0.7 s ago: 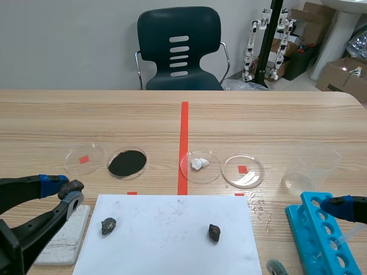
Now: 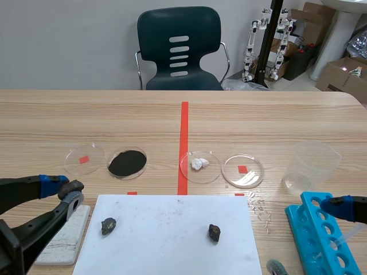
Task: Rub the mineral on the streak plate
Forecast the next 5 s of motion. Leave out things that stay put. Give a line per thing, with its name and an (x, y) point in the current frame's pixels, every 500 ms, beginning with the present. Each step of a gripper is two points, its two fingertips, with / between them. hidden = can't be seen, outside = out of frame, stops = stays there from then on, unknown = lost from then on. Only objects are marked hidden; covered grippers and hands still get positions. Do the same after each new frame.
dark brown mineral: (71, 189) (68, 197) (66, 205) (64, 213) (61, 217) (60, 219) (66, 218) (70, 217) stops
robot's left gripper: (66, 190)/(74, 198) (67, 219)/(74, 222) (69, 200)/(76, 200) (61, 209)/(69, 208) (56, 216)/(64, 216) (56, 217)/(64, 216) (60, 216)/(68, 215) (73, 214)/(80, 214) (57, 213)/(65, 212) (66, 215)/(74, 214) (58, 214)/(66, 213)

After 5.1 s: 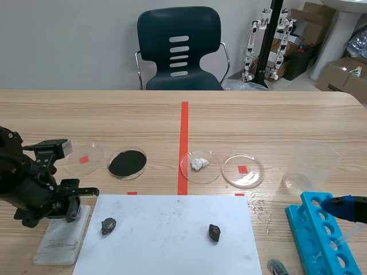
dark brown mineral: (71, 217) (73, 216) (76, 216) (35, 221) hidden hidden (91, 180) (107, 205) stops
robot's left gripper: (70, 214)/(77, 213) (47, 215)/(56, 215) (80, 213)/(87, 212) (29, 217)/(38, 217) (9, 205)/(19, 205) (28, 173)/(37, 175) (86, 178)/(94, 184) (102, 205)/(110, 213) stops

